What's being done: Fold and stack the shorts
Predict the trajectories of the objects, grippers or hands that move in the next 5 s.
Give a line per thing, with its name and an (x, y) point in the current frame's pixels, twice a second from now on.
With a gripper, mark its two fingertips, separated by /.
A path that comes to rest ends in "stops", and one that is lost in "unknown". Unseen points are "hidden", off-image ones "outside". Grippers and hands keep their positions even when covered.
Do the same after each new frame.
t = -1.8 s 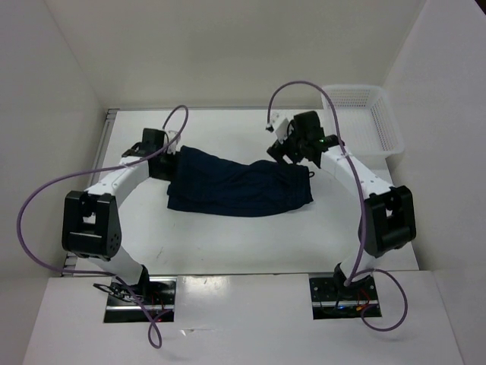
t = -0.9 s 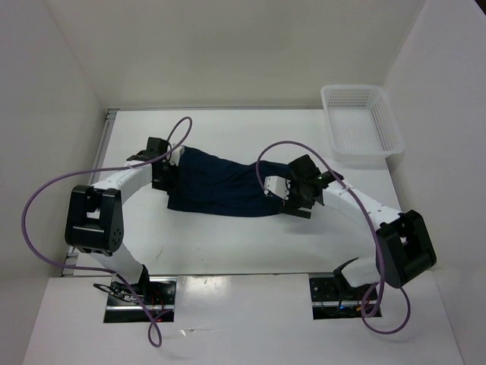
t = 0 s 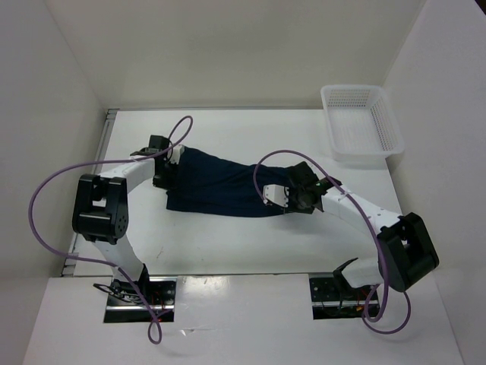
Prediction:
navy blue shorts: (234, 187) (233, 190) (234, 192) (234, 192) (237, 192) (240, 194) stops
robot's left gripper: (172, 190)/(172, 190) (165, 184)/(165, 184) (163, 202)/(169, 203) (163, 201)/(171, 202) (166, 200)/(166, 200) (164, 206)/(164, 206) (166, 221)/(171, 222) (182, 182)/(192, 185) (220, 191)/(228, 197) (220, 193)/(228, 199) (218, 188)/(228, 194)
robot's right gripper: (300, 207)/(301, 205) (301, 204)/(301, 203) (302, 204)/(302, 203) (302, 205)/(302, 203) (302, 204)/(303, 203) (311, 195)/(311, 195) (315, 218)/(317, 198) (303, 191)/(317, 176) (306, 194)/(322, 191) (303, 192)/(307, 192) (309, 189)/(309, 189)

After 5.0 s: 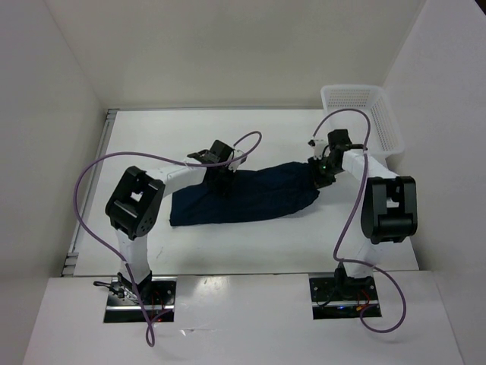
navy blue shorts: (243, 195) (271, 186) (269, 184) (260, 184) (251, 184) (242, 186) stops
robot's left gripper: (218, 188)/(228, 194) (214, 181)/(227, 189) (199, 188)/(212, 196) (218, 183)/(218, 183) (216, 179)/(216, 179) (209, 178)/(209, 178) (196, 175)/(200, 177) (193, 158)/(202, 161) (212, 189)/(221, 194) (223, 195)/(229, 198) (226, 190)/(226, 190)
robot's right gripper: (309, 189)/(309, 189) (332, 170)/(333, 170) (305, 156)/(306, 156) (270, 161)/(271, 160) (251, 162)/(252, 161) (231, 172)/(235, 170) (213, 185)/(225, 176) (241, 189)/(251, 176) (268, 194)/(277, 184) (269, 199)/(279, 188) (275, 193)/(275, 193)

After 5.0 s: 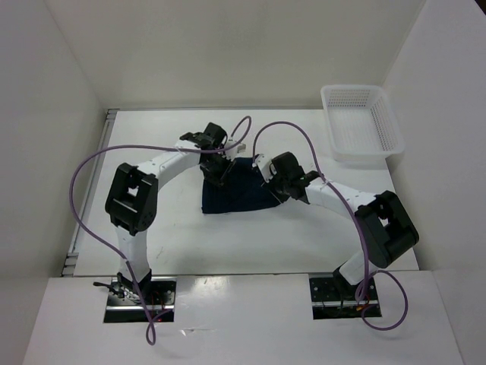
navy blue shorts: (239, 186) (238, 187) (233, 191) (233, 191) (233, 190) (232, 182) stops
robot's left gripper: (226, 190)/(226, 190) (209, 196)/(209, 196) (196, 210)/(204, 214) (179, 177)/(197, 179) (203, 184)/(208, 184) (213, 156)/(213, 156) (207, 158)/(210, 159) (200, 157)/(211, 160) (187, 154)/(204, 159) (125, 173)/(147, 171) (118, 181)/(142, 178)
robot's right gripper: (275, 193)/(275, 193) (271, 195)/(271, 195) (270, 217)/(273, 206) (270, 209)/(277, 195) (268, 203)/(278, 191) (264, 199)/(275, 188) (265, 166)/(276, 159) (262, 151)/(273, 147) (266, 151)/(280, 143) (325, 137)/(346, 130) (329, 157)/(351, 152)

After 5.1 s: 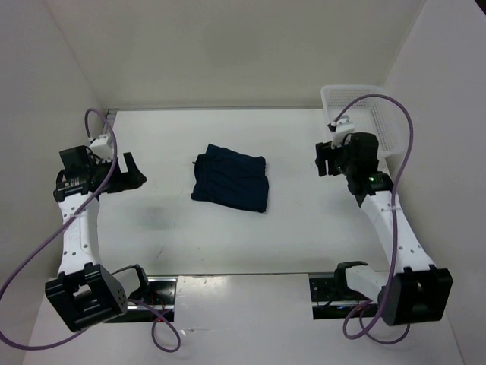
robot's left gripper: (122, 182)/(145, 178) (155, 192)/(173, 189) (189, 184)/(207, 187) (209, 194)/(209, 194) (207, 198)/(209, 199) (197, 191)/(213, 195) (189, 159)/(206, 161) (199, 159)/(201, 159) (193, 155)/(206, 158) (160, 138)/(181, 140) (115, 167)/(140, 165)
robot's right gripper: (316, 161)/(334, 155) (271, 154)/(285, 150) (256, 160)/(269, 158) (261, 158)/(263, 158) (258, 147)/(260, 147) (255, 144)/(268, 141) (264, 190)/(275, 185) (263, 202)/(268, 200) (259, 201)/(268, 196) (274, 175)/(289, 167) (341, 130)/(370, 125)

